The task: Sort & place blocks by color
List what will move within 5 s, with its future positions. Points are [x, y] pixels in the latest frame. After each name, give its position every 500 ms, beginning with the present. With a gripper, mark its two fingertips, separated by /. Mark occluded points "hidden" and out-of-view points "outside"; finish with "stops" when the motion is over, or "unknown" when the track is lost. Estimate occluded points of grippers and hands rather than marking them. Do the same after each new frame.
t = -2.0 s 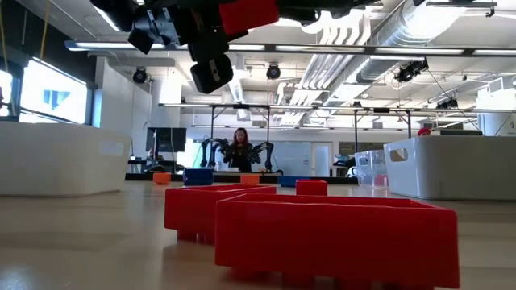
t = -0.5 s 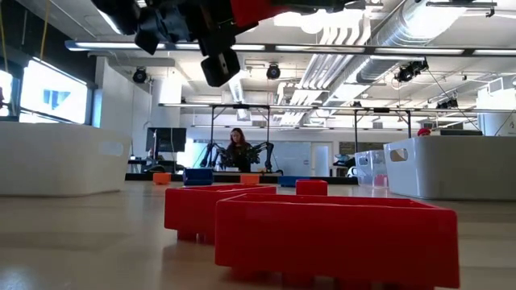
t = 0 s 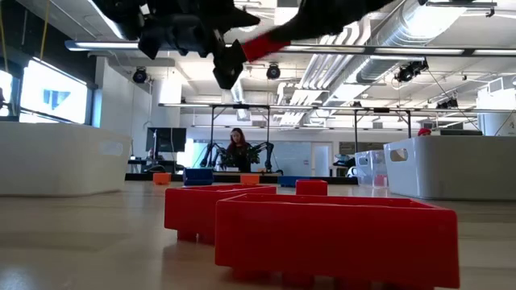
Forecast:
red block: [264, 45] [293, 101] [326, 123] [353, 137] [369, 141] [381, 142] [384, 146] [384, 166] [382, 178] stops
blue block: [198, 177] [198, 177] [198, 177] [198, 177] [198, 177] [198, 177] [198, 177] [198, 177] [198, 177] [198, 178] [198, 159]
robot's left gripper: [266, 54]/[261, 31] [246, 92]/[247, 78] [225, 113]/[232, 108] [214, 115]/[223, 115] [209, 110]/[218, 110] [202, 117]/[210, 117] [198, 144]/[205, 145] [197, 159]/[205, 160] [195, 172]/[202, 174] [196, 175]/[200, 176] [196, 162]/[198, 162]
robot's right gripper: [269, 41]/[269, 41] [294, 96]/[296, 94] [322, 121]/[325, 118] [352, 137]/[355, 135] [368, 137]/[372, 135] [375, 141]/[379, 141] [381, 147]/[386, 147] [381, 148]/[389, 147] stops

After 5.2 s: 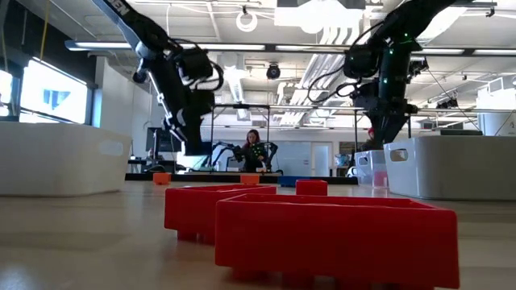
blue block: [198, 149] [161, 133] [123, 117] [81, 109] [55, 120] hidden hidden hidden hidden hidden hidden
robot's left gripper: [197, 146]/[199, 146] [179, 108]/[181, 107] [133, 106]/[133, 105] [89, 120]/[87, 119] [66, 131]/[65, 130] [66, 131]/[65, 130] [70, 131]/[71, 130] [70, 131]/[72, 130] [68, 131]/[72, 129] [70, 132]/[74, 129] [76, 132]/[80, 129]
robot's right gripper: [377, 145]/[386, 145] [358, 132]/[365, 133] [324, 115]/[330, 121] [322, 111]/[327, 117] [323, 106]/[325, 113] [330, 91]/[325, 101] [323, 73]/[305, 76] [318, 61]/[295, 59] [324, 127]/[295, 122] [328, 180]/[296, 171] [322, 195]/[292, 184]

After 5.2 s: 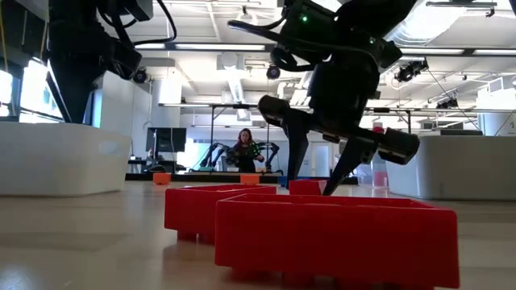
red block: [308, 188] [302, 188] [298, 148] [313, 117] [340, 106] [363, 122] [381, 146] [379, 160] hidden hidden hidden
robot's left gripper: [81, 132]/[86, 128] [84, 131]/[87, 128] [103, 130]/[101, 126] [155, 119]/[154, 118] [196, 97]/[200, 98] [203, 89]/[209, 91] [197, 95]/[204, 96] [181, 106]/[193, 104] [179, 126]/[191, 123] [169, 128]/[181, 121] [146, 121]/[161, 107]
robot's right gripper: [320, 207]/[291, 195] [310, 198]/[294, 191] [289, 148]/[284, 143] [305, 117]/[305, 113] [336, 98]/[340, 94] [356, 123]/[361, 122] [373, 146]/[379, 145] [375, 161]/[381, 160] [374, 162]/[384, 158] [373, 149]/[384, 145] [371, 145]/[382, 142]

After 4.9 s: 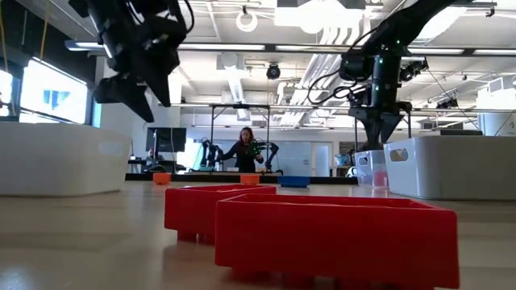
orange block: hidden hidden hidden hidden hidden hidden hidden hidden hidden [134, 83] [159, 81]
robot's left gripper: [155, 122]/[169, 109] [107, 101]/[126, 81] outside/[31, 78] outside outside outside outside outside outside/[7, 140] [132, 86]/[138, 83] [167, 76]/[172, 75]
robot's right gripper: [371, 145]/[382, 142] [370, 145]/[381, 142] [368, 146]/[379, 143] [368, 146]/[379, 143] [368, 146]/[378, 144] [367, 146]/[378, 144] [367, 145]/[378, 144] [367, 146]/[377, 144] [360, 144]/[369, 143] [353, 126]/[360, 126] [336, 115]/[340, 118]

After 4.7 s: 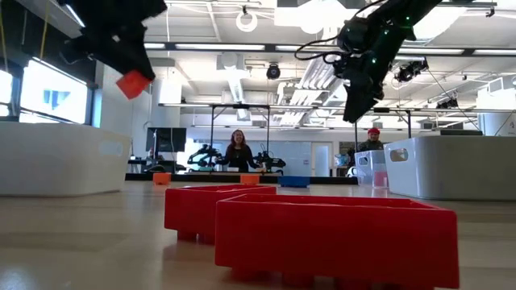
orange block: [134, 83] [171, 79] [201, 63] [225, 39] [242, 24] [253, 20] [258, 19] [259, 18] [259, 19] [264, 38] [293, 74]
robot's left gripper: [146, 82]/[152, 80] [185, 73]/[190, 71] [206, 60]/[209, 57] [227, 21]/[228, 17] [243, 7]/[243, 2] [259, 12]/[260, 7] [261, 14]/[262, 9] [263, 8]/[264, 4] [263, 10]/[263, 5] [263, 25]/[263, 21] [256, 47]/[260, 42]
robot's right gripper: [345, 121]/[350, 122] [331, 110]/[334, 115] [312, 92]/[313, 99] [280, 46]/[279, 56] [264, 5]/[262, 15] [264, 12]/[264, 20] [264, 22]/[267, 28] [255, 22]/[258, 29] [256, 25]/[257, 28] [261, 42]/[262, 45] [289, 91]/[291, 93]

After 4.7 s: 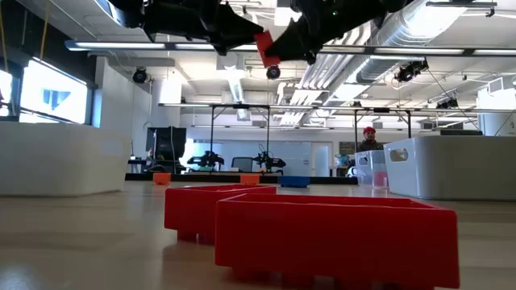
orange block: [267, 49] [311, 91] [357, 120] [396, 123] [419, 121] hidden hidden hidden hidden hidden hidden
robot's left gripper: [261, 32]/[262, 28] [252, 57]/[257, 53] [243, 77]/[248, 74] [237, 87]/[241, 86] [237, 87]/[241, 86] [237, 87]/[241, 85] [237, 87]/[241, 85] [229, 79]/[233, 75] [206, 89]/[210, 86] [200, 94]/[205, 91] [200, 94]/[204, 92]
robot's right gripper: [267, 57]/[268, 60] [309, 108]/[312, 109] [356, 125]/[359, 125] [402, 128]/[404, 127] [431, 124]/[434, 125] [438, 136]/[441, 136] [433, 147]/[437, 143] [395, 129]/[400, 126] [314, 110]/[319, 111] [278, 104]/[283, 104] [279, 139]/[288, 139]

